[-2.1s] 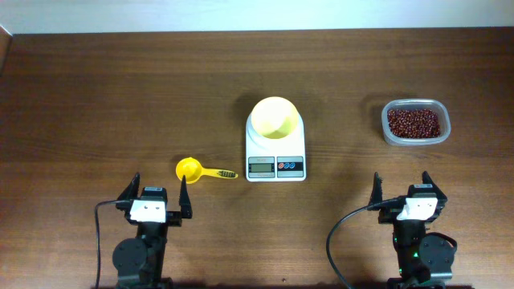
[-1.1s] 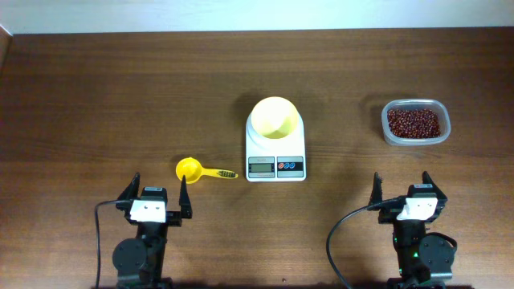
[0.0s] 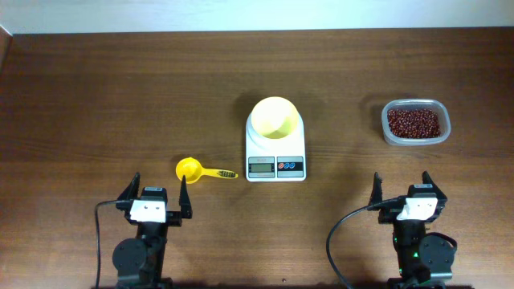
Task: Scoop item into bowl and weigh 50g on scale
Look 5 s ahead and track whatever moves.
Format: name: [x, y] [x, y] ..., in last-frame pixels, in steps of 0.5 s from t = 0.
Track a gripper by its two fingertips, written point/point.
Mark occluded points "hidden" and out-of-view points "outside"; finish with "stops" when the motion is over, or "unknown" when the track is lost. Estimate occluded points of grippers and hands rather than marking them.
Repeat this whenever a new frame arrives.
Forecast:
yellow measuring scoop: [202, 171] [202, 171] [202, 171] [202, 171] [202, 171] [202, 171] [202, 171] [202, 171] [202, 171] [200, 159] [199, 139]
robot's left gripper: [140, 176]/[183, 178] [136, 175]/[180, 176] [141, 166]/[186, 172] [109, 151]/[164, 153] [141, 120]/[184, 125] [162, 131]/[198, 131] [158, 171]/[181, 152] [179, 196]/[187, 176] [187, 190]/[191, 179] [184, 187]/[184, 187] [178, 134]/[178, 134]

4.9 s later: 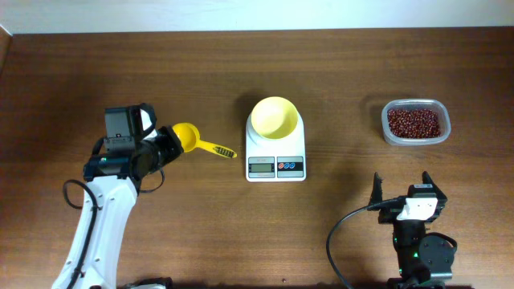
yellow measuring scoop: [198, 141] [199, 133] [202, 128] [222, 137] [241, 140] [241, 140] [239, 140] [251, 146] [262, 153] [273, 159] [272, 160]
robot's left gripper: [178, 145]/[178, 145] [178, 135]/[178, 135] [182, 130]/[182, 130] [205, 138]/[205, 138] [222, 138]/[222, 138] [222, 140]/[222, 140] [220, 140]/[220, 140] [238, 145]/[238, 145] [250, 151]/[250, 151] [252, 154]/[252, 154] [252, 155]/[252, 155]
robot's right gripper: [377, 173]/[422, 172] [377, 173]/[422, 172] [365, 174]/[397, 174] [356, 177]/[371, 176] [338, 184]/[355, 173] [286, 175]/[294, 160] [287, 173]/[292, 159] [272, 171]/[284, 158] [273, 167]/[280, 163] stops

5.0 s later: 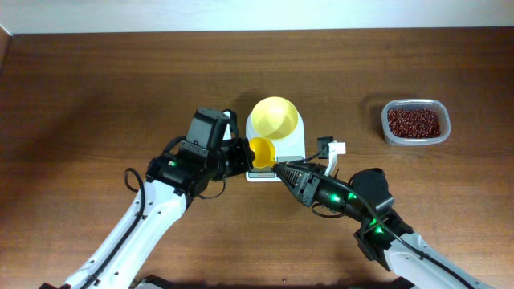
yellow measuring scoop: [272, 160] [271, 160] [275, 160] [326, 140] [350, 140] [368, 145] [366, 150] [365, 153] [365, 153] [365, 153] [358, 149]
robot's left gripper: [252, 155]/[252, 155] [248, 159]/[256, 156] [231, 140]/[267, 132] [202, 140]/[239, 128] [228, 142]/[228, 142] [278, 163]/[278, 163] [281, 165]/[281, 165] [284, 163]/[284, 163] [282, 163]/[282, 163] [278, 167]/[278, 167] [244, 116]/[245, 116]
robot's right gripper: [275, 167]/[277, 166] [277, 166]/[277, 166] [282, 165]/[282, 165] [323, 136]/[324, 136] [364, 157]/[364, 157] [370, 152]/[370, 152] [364, 154]/[364, 154] [364, 153]/[364, 153] [364, 153]/[364, 153] [364, 153]/[364, 153] [357, 104]/[357, 104]

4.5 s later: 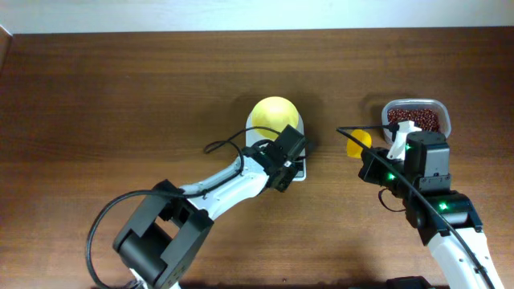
yellow measuring scoop: [365, 153] [358, 149] [351, 144] [345, 142] [349, 150] [374, 161] [371, 161] [368, 162] [382, 155] [427, 124] [420, 124]
robot's left gripper: [278, 167]/[278, 167] [244, 116]/[245, 116] [177, 103]/[177, 103] [158, 103]/[200, 105] [201, 136]/[237, 148] [217, 153]/[242, 184] [201, 151]/[221, 186] [198, 146]/[220, 181] stops
robot's right gripper: [364, 153]/[364, 153] [357, 104]/[357, 104] [347, 129]/[347, 129] [346, 139]/[346, 140] [341, 153]/[342, 153] [371, 163]/[372, 163] [371, 163]/[371, 163] [369, 163]/[369, 163] [379, 157]/[379, 157] [421, 124]/[421, 124] [423, 130]/[423, 130]

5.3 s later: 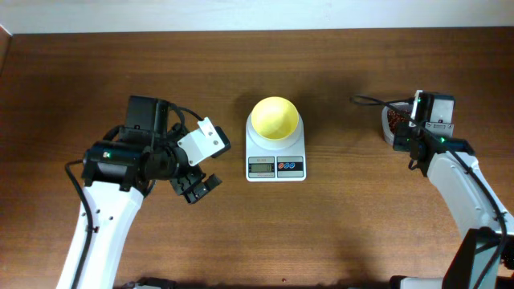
yellow measuring scoop: [416, 124] [414, 124] [410, 126] [417, 129] [423, 130] [425, 127] [429, 122] [397, 118] [338, 115] [310, 113] [307, 110]
robot's right gripper: [414, 132]/[414, 132] [408, 131]/[408, 131] [405, 133]/[406, 133] [405, 134]/[405, 135] [428, 135]/[428, 135] [430, 131]/[430, 131] [436, 128]/[436, 128] [406, 121]/[406, 121] [342, 117]/[342, 117] [316, 117]/[316, 117] [308, 115]/[308, 115]

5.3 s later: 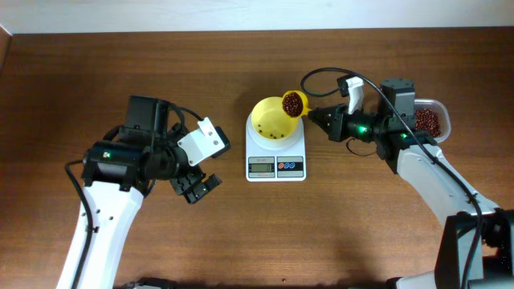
yellow measuring scoop: [304, 108] [304, 108] [297, 111] [298, 111] [296, 111] [290, 113] [291, 110] [292, 107] [295, 105] [318, 101] [410, 74]
robot's right gripper: [310, 114]/[310, 114] [310, 114]/[310, 114] [302, 117]/[302, 117] [302, 116]/[302, 116] [300, 117]/[300, 117] [295, 120]/[295, 119] [296, 117]/[296, 117] [298, 112]/[298, 111] [301, 113]/[301, 113] [300, 115]/[300, 114] [431, 104]/[431, 104]

